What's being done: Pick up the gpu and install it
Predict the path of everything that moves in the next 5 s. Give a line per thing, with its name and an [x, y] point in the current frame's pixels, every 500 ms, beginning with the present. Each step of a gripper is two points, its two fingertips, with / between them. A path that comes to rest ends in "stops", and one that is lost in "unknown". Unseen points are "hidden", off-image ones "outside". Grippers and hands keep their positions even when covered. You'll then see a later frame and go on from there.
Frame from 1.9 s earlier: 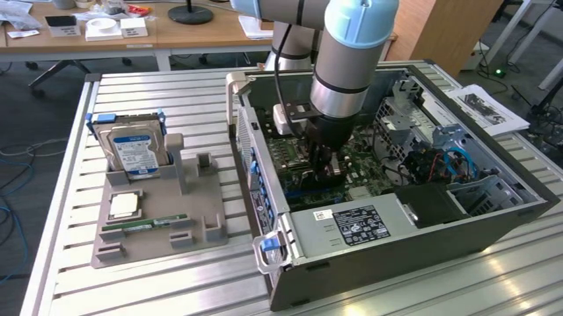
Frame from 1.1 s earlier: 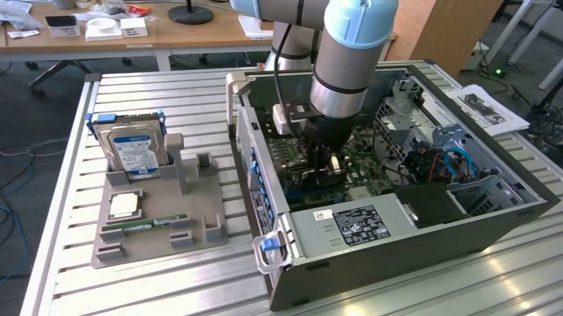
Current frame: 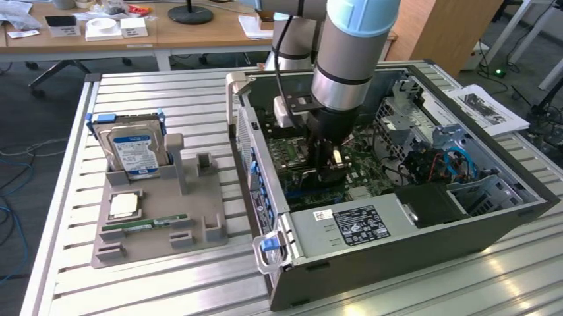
gripper: [311, 167]/[318, 185] [313, 162]/[320, 180] [314, 156]/[322, 174] [316, 150]/[323, 167] [317, 143]/[325, 161] [319, 138]/[327, 157] [320, 134]/[328, 152] [321, 129]/[330, 147] stops

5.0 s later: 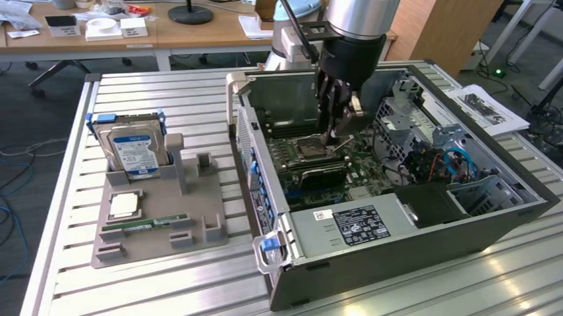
gripper: [322, 128]/[330, 146] [323, 133]/[328, 142] [325, 137]/[326, 138] [326, 137]/[326, 138] [326, 137]/[326, 138] [325, 139]/[325, 139] [324, 143]/[324, 143] [323, 146]/[323, 146] [322, 149]/[322, 149] stops

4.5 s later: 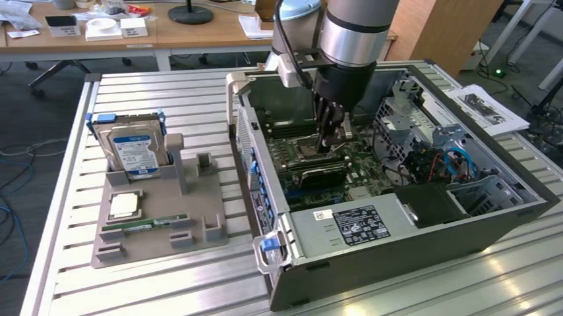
gripper: [321, 152]/[322, 152] [321, 152]/[321, 152] [320, 151]/[320, 151] [318, 152]/[319, 152] [317, 155]/[317, 155] [315, 158]/[315, 158] [315, 158]/[315, 159] [314, 160]/[314, 160] [313, 162]/[313, 162] stops

